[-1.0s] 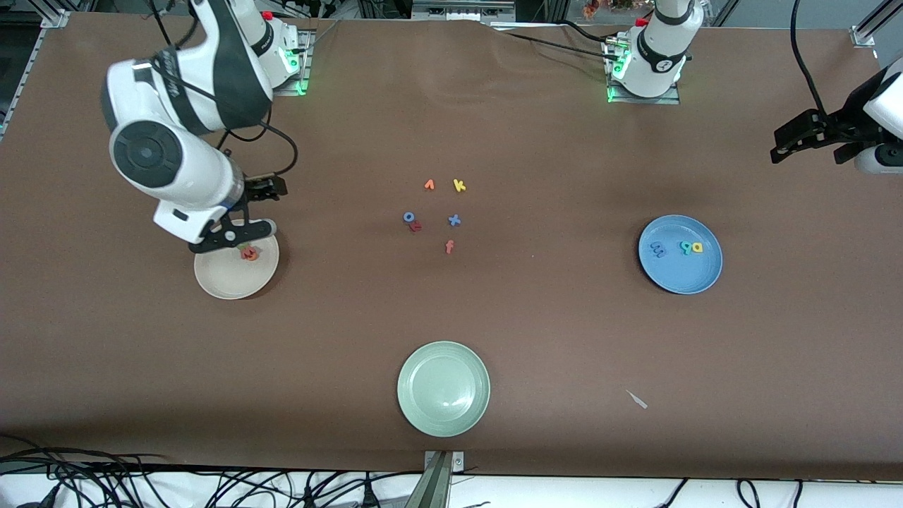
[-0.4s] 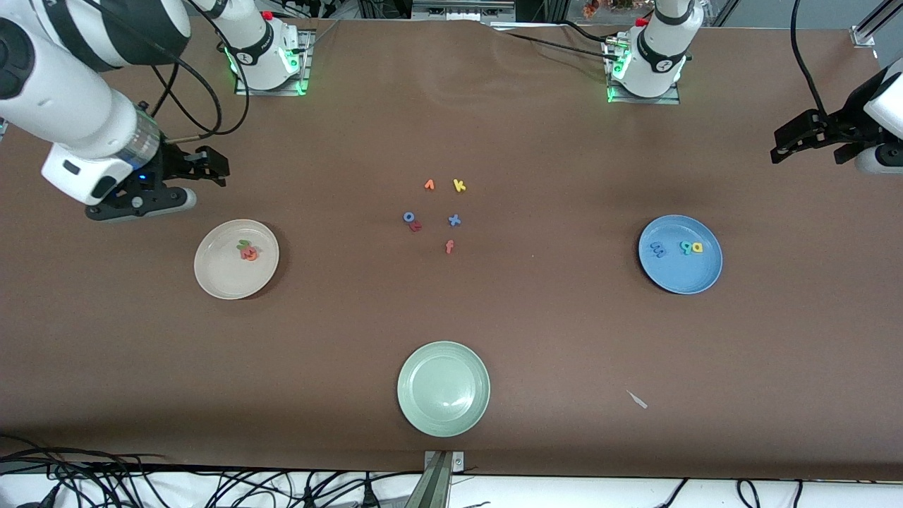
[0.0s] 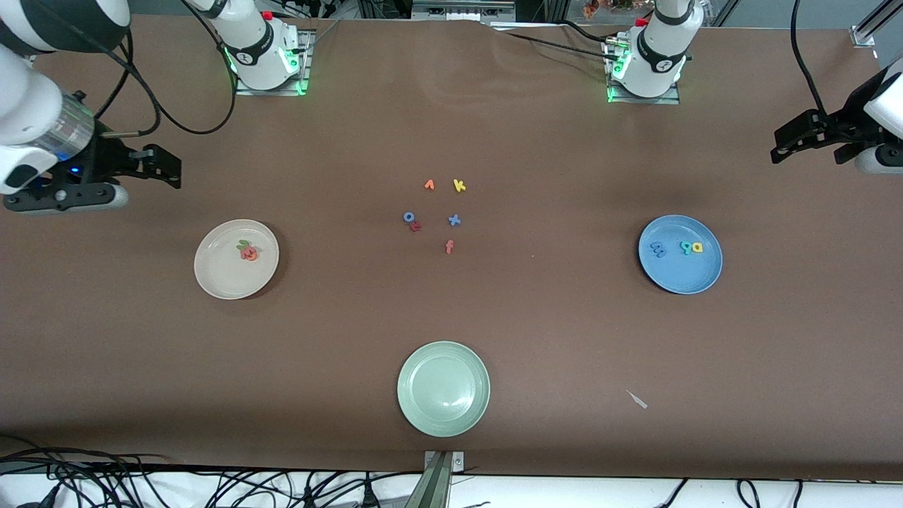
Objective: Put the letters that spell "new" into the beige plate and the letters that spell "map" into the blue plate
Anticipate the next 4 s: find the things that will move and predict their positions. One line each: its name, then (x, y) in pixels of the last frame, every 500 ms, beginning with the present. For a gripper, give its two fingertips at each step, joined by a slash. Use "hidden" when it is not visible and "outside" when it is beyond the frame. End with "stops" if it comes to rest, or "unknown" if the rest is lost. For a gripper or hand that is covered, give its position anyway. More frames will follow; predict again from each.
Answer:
robot's right gripper: (121, 189)/(177, 184) (109, 187)/(165, 184) stops

